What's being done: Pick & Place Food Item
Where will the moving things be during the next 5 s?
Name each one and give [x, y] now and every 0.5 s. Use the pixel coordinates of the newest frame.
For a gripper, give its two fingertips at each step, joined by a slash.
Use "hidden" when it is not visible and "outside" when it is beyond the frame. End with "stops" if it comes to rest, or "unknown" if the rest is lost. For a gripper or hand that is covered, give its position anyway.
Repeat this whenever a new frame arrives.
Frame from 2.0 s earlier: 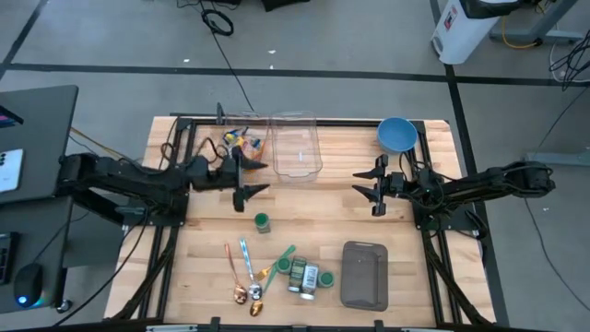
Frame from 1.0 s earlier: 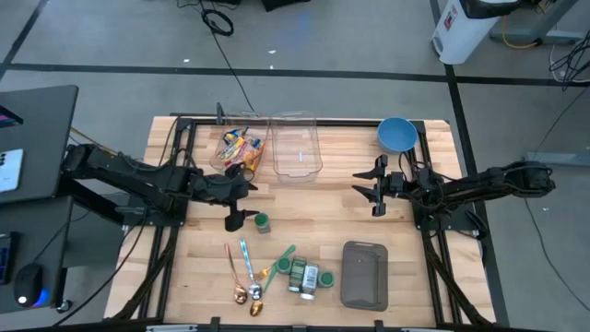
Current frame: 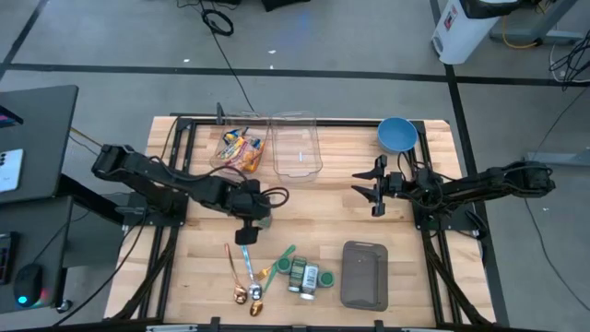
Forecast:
green-lidded spice jar: [264, 221] [265, 219] [265, 218] [276, 208] [286, 198] [293, 183] [286, 132] stops
robot's left gripper: [263, 206]/[262, 229] [264, 200]/[263, 223] [265, 201]/[263, 221] [264, 204]/[263, 216] [280, 195]/[281, 209] [281, 175]/[285, 188] [276, 126]/[283, 137] [284, 110]/[289, 121] [282, 120]/[286, 130] [280, 123]/[284, 133] [280, 124]/[285, 136]

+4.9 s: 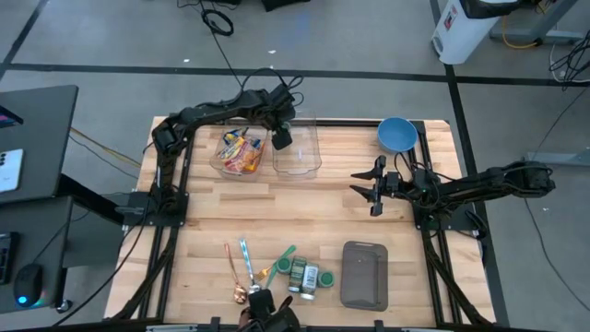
robot's left gripper: [280, 124]/[285, 136] [302, 102]/[306, 115] [311, 128]/[311, 143] [276, 193]/[272, 208] [272, 216]/[267, 237] [285, 237]/[277, 260] [291, 253]/[281, 275] [292, 256]/[281, 277] [291, 253]/[282, 274] [290, 257]/[284, 270] [288, 248]/[282, 262]

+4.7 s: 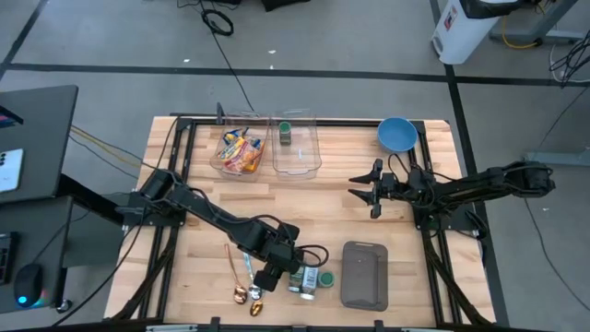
green-lidded spice jar: hidden hidden [302, 242] [316, 226] [310, 186] [303, 146] [299, 125] [297, 130] [296, 132] stops
robot's left gripper: [290, 256]/[284, 269] [288, 242]/[283, 256] [306, 240]/[302, 255] [298, 221]/[297, 237] [288, 171]/[291, 185] [289, 122]/[294, 133] [297, 112]/[301, 124] [298, 117]/[301, 127] [296, 121]/[299, 131] stops

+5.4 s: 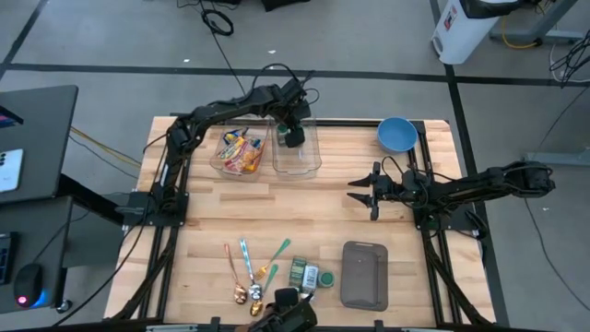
robot's left gripper: [300, 124]/[303, 137] [319, 116]/[319, 131] [347, 125]/[343, 143] [317, 196]/[310, 213] [309, 230]/[301, 249] [327, 256]/[314, 279] [333, 268]/[318, 290] [335, 271]/[320, 292] [336, 273]/[322, 293] [334, 276]/[325, 288] [333, 272]/[325, 284]

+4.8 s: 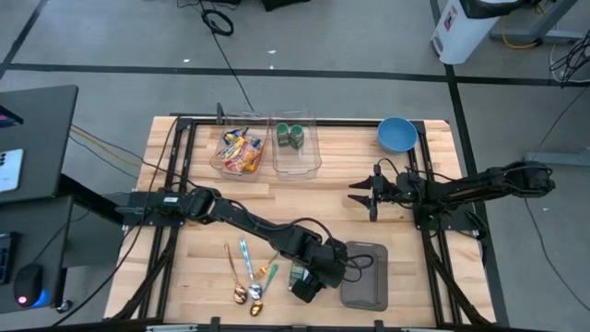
green-lidded spice jar: hidden hidden hidden [405, 309] [387, 286] [348, 227] [319, 191] hidden hidden [285, 152] [285, 153]
robot's left gripper: [334, 275]/[326, 287] [335, 263]/[327, 277] [379, 278]/[370, 294] [396, 291]/[385, 310] [369, 255]/[361, 275] [336, 218]/[335, 237] [299, 161]/[307, 174] [282, 134]/[289, 145] [281, 138]/[287, 148] [285, 143]/[290, 153] [287, 145]/[292, 156]

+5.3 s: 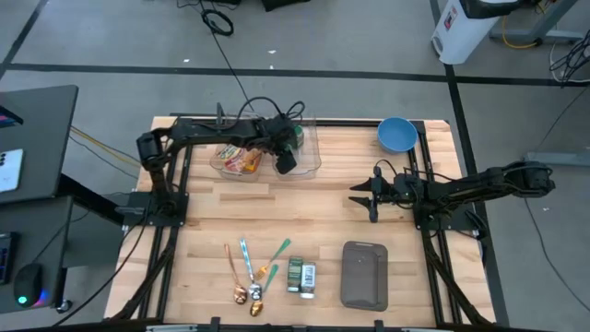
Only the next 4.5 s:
robot's left gripper: [286, 145]/[291, 156] [293, 132]/[298, 146] [294, 190]/[291, 203] [293, 252]/[280, 259] [305, 272]/[290, 275] [296, 274]/[281, 276] [293, 274]/[280, 276] [287, 268]/[281, 270] [282, 237]/[279, 239] [292, 230]/[281, 238]

